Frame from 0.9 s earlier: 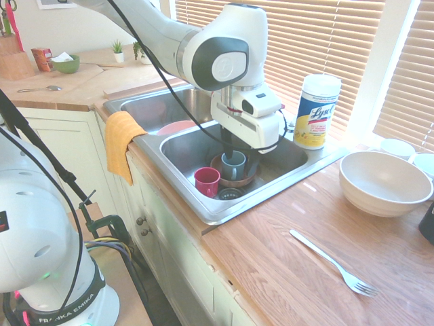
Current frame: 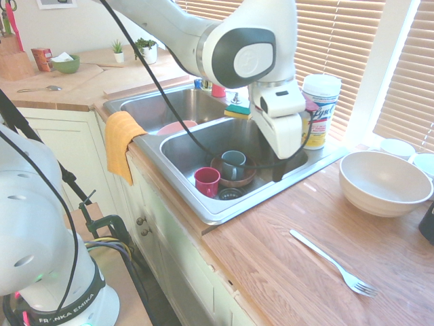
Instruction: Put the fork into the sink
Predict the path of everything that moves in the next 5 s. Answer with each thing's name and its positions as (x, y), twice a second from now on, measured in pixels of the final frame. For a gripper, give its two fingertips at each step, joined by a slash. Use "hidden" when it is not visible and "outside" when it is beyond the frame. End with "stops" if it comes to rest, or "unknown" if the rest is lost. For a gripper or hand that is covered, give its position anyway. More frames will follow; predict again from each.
silver fork: (334, 263) (334, 263) (334, 263) (335, 263) (335, 262) (336, 257) (341, 233) (292, 172) (252, 141) (250, 161) (248, 180)
gripper: (277, 178)/(265, 159) (319, 228)/(319, 198) (313, 263)/(322, 232) (319, 272)/(329, 239) (326, 268)/(333, 244) (329, 262)/(332, 251) (337, 253)/(338, 252) (285, 142)/(285, 142) (251, 146)/(251, 146) (251, 179)/(251, 179) (248, 185)/(248, 185)

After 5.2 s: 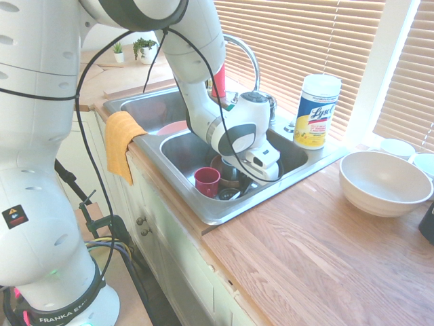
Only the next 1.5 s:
gripper: (246, 189)/(246, 189) (246, 198)/(246, 198) (245, 201)/(245, 200) (251, 197)/(243, 191)

